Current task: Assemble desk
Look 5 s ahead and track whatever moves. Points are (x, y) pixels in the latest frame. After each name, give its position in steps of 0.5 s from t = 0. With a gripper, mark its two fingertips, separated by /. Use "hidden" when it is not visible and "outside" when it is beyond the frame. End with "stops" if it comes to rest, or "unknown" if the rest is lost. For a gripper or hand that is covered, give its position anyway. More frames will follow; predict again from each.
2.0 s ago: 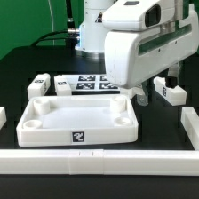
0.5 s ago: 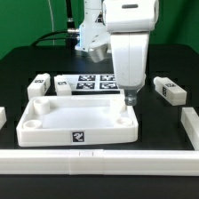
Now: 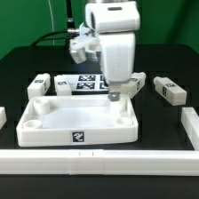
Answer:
white desk top: (78, 121) (78, 121) (78, 121) (78, 121) (80, 124) (84, 124) (112, 129) (126, 134) (132, 135) stops
gripper: (112, 98)/(107, 87) (94, 102)/(92, 90) (96, 112)/(94, 98) (96, 111)/(95, 102) (95, 107)/(95, 106) (100, 107)/(100, 106) (123, 112)/(123, 111) (137, 117)/(137, 115) (143, 118)/(143, 117) (140, 119)/(138, 105) (152, 98)/(154, 86)

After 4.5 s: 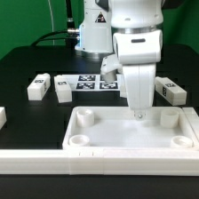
gripper: (140, 119)/(138, 105) (152, 98)/(154, 86) (162, 100)/(166, 88) (160, 96)/(180, 86) (163, 94)/(192, 87) (178, 88)/outside (174, 85)/outside (166, 84)/(195, 82) (165, 90)/(192, 87) (162, 96)/(189, 93) (161, 101)/(188, 97)

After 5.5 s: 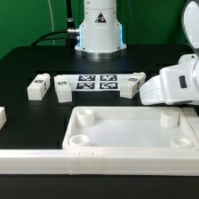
white desk leg: hidden (169, 88) (168, 76) (172, 79) (178, 76) (183, 74) (188, 72) (189, 79) (190, 85) (190, 91) (188, 97)
gripper: (169, 100)/(181, 98) (168, 97)/(180, 95) (168, 79)/(181, 77) (171, 78)/(185, 76) (177, 69)/(192, 67) (181, 55)/(197, 53) (187, 54)/outside (185, 57)/outside (187, 64)/outside (187, 67)/outside (186, 73)/outside

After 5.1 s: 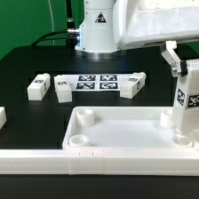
white desk leg: (188, 98) (188, 101) (188, 105) (187, 109) (186, 109) stops
gripper: (185, 75)/outside (185, 77)/outside (184, 83)/outside (185, 85)/outside (175, 86)/outside (170, 76)/outside (170, 75)/outside (171, 86)/outside (169, 90)/outside (172, 90)/outside (179, 88)/(197, 84)

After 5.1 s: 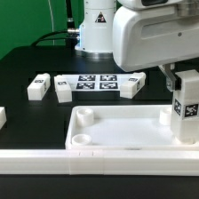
gripper: (179, 88)/(197, 84) (176, 87)/(197, 86) (178, 86)/(196, 90) (186, 85)/outside (182, 82)/outside (175, 82)/outside (172, 86)/outside (173, 89)/outside (183, 87)/outside (182, 87)/outside (178, 87)/outside

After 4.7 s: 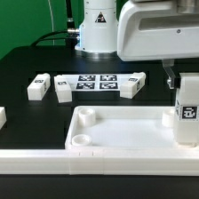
gripper: (180, 87)/outside (177, 87)/(197, 89) (180, 86)/(196, 90) (185, 84)/outside (174, 83)/outside (171, 86)/outside (173, 90)/outside (173, 93)/outside (183, 91)/outside (179, 90)/outside (177, 90)/(197, 91)

